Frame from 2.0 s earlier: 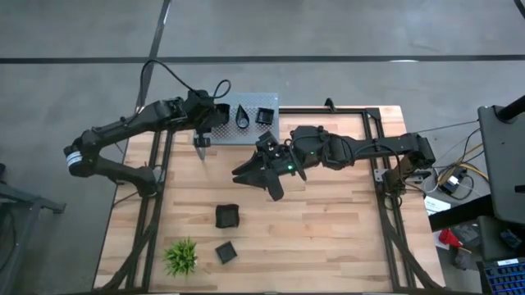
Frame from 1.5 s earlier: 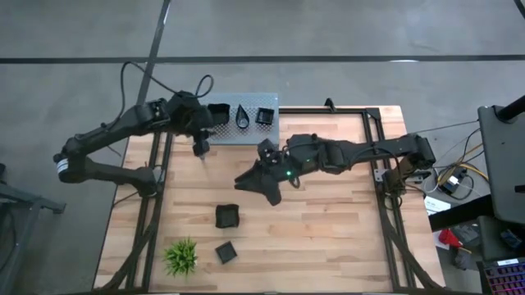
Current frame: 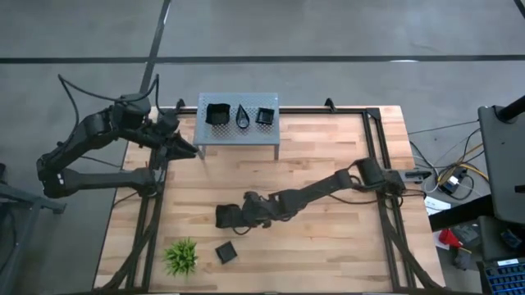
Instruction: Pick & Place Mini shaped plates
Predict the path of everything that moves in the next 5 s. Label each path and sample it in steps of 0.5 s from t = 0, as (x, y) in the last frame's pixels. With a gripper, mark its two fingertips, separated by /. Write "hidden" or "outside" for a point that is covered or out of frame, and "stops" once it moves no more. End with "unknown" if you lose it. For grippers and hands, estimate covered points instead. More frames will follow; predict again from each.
larger black scalloped dish: (227, 216) (227, 216) (227, 216) (227, 216) (227, 216) (227, 216) (227, 216) (227, 216) (228, 216) (226, 219) (224, 227)
robot's left gripper: (197, 152)/(196, 156) (196, 152)/(195, 156) (196, 152)/(195, 156) (196, 152)/(195, 156) (196, 152)/(195, 156) (197, 152)/(196, 156) (197, 152)/(196, 156) (197, 152)/(196, 156) (197, 152)/(196, 156) (197, 152)/(196, 156) (196, 170)/(192, 174)
robot's right gripper: (231, 223)/(235, 224) (236, 222)/(239, 222) (236, 222)/(239, 222) (235, 222)/(239, 222) (235, 222)/(238, 223) (234, 222)/(238, 223) (238, 216)/(240, 217) (236, 217)/(241, 218) (237, 217)/(241, 217) (236, 222)/(236, 222) (234, 255)/(234, 255)

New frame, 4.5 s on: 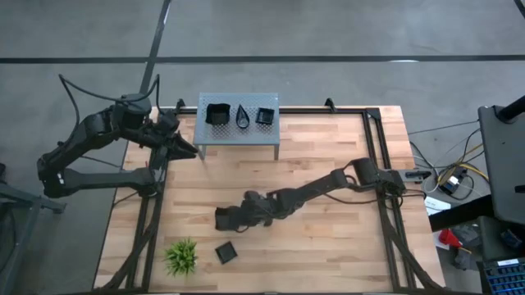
larger black scalloped dish: (226, 219) (224, 227) (221, 235) (218, 243) (219, 241) (220, 241) (220, 241) (215, 241) (207, 228) (202, 171) (208, 137)
robot's left gripper: (197, 152)/(196, 156) (196, 170)/(192, 174) (203, 192)/(196, 196) (207, 221)/(200, 224) (211, 234)/(205, 238) (212, 237)/(206, 241) (211, 238)/(207, 241) (206, 240)/(206, 240) (193, 235)/(193, 235) (193, 180)/(193, 180) (202, 146)/(202, 146)
robot's right gripper: (236, 222)/(236, 222) (234, 255)/(234, 255) (233, 246)/(233, 246) (233, 244)/(233, 244) (232, 241)/(232, 241) (232, 241)/(232, 241) (233, 241)/(233, 241) (229, 239)/(229, 240) (215, 209)/(217, 212) (211, 203)/(211, 204) (211, 204)/(209, 204)

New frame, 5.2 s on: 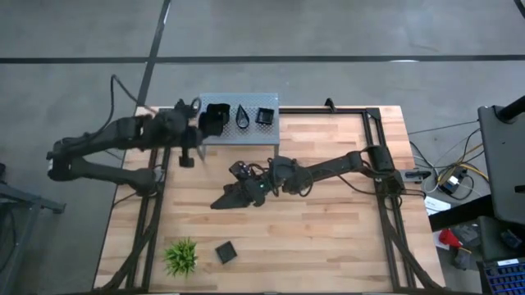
larger black scalloped dish: (211, 124) (216, 115) stops
robot's left gripper: (207, 137)/(207, 137) (212, 120)/(212, 120) (213, 118)/(213, 118) (213, 116)/(213, 122) (209, 127)/(211, 132) (196, 140)/(196, 146) (188, 142)/(186, 147) stops
robot's right gripper: (215, 206)/(211, 206) (213, 207)/(209, 207) (213, 208)/(209, 207) (213, 208)/(209, 207) (211, 213)/(210, 213) (219, 239)/(223, 239) (230, 237)/(235, 236) (231, 246)/(236, 245) (228, 251)/(234, 249) (232, 245)/(236, 243) (232, 247)/(237, 245)

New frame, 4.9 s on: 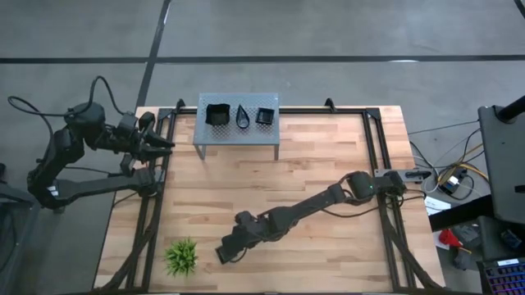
small black square plate: (226, 252) (226, 252) (224, 251) (222, 250) (222, 249) (223, 252) (220, 253) (213, 238) (205, 214) stops
robot's left gripper: (187, 145)/(185, 151) (187, 145)/(185, 151) (187, 145)/(185, 151) (187, 146)/(185, 151) (187, 147)/(185, 153) (187, 147)/(185, 153) (187, 147)/(185, 153) (187, 156)/(182, 162) (185, 177)/(178, 182) (201, 205)/(195, 210) (196, 204)/(191, 210)
robot's right gripper: (232, 247)/(237, 245) (231, 250)/(236, 248) (230, 252)/(235, 251) (230, 252)/(235, 250) (228, 250)/(233, 249) (230, 248)/(230, 248) (223, 254)/(223, 254) (221, 239)/(221, 239) (209, 207)/(209, 207) stops

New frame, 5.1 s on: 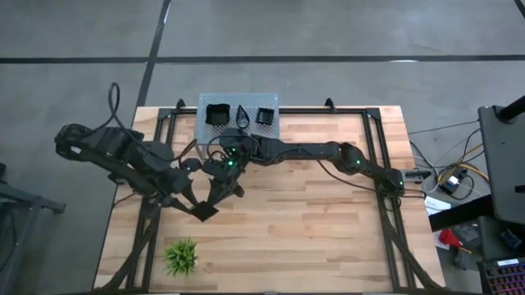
small black square plate: (204, 211) (203, 210) (203, 208) (202, 207) (199, 209) (198, 197) (198, 182) (197, 168) (208, 162) (221, 158) (240, 157)
robot's left gripper: (197, 207)/(192, 213) (193, 213)/(187, 219) (196, 211)/(191, 217) (196, 211)/(195, 212) (193, 211)/(193, 211) (189, 201)/(189, 201) (178, 182)/(178, 182) (187, 169)/(187, 169) (205, 159)/(205, 159) (217, 164)/(217, 164) (237, 163)/(237, 163)
robot's right gripper: (207, 206)/(207, 206) (208, 206)/(208, 206) (208, 204)/(208, 204) (207, 204)/(207, 204) (200, 194)/(203, 196) (196, 173)/(200, 176) (192, 172)/(194, 170) (212, 162)/(218, 154) (235, 177)/(243, 169) (252, 200)/(259, 190) (247, 237)/(252, 224)

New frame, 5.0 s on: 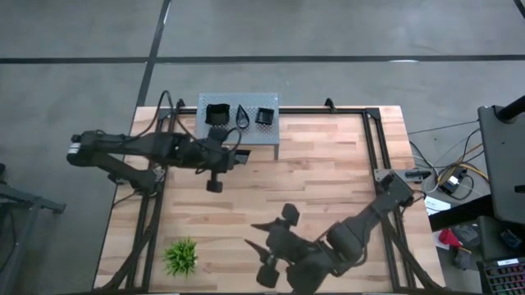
small black square plate: (240, 157) (234, 149) (250, 139) (261, 125) (264, 117) stops
robot's left gripper: (237, 163)/(237, 163) (232, 155)/(232, 155) (240, 154)/(240, 154) (259, 128)/(259, 128) (262, 122)/(262, 122) (262, 118)/(262, 118) (262, 118)/(262, 118) (264, 120)/(264, 120) (264, 117)/(264, 121) (263, 129)/(264, 132) (245, 135)/(245, 135)
robot's right gripper: (247, 237)/(252, 224) (227, 238)/(231, 226) (263, 215)/(264, 205) (281, 207)/(281, 197) (283, 207)/(283, 196) stops

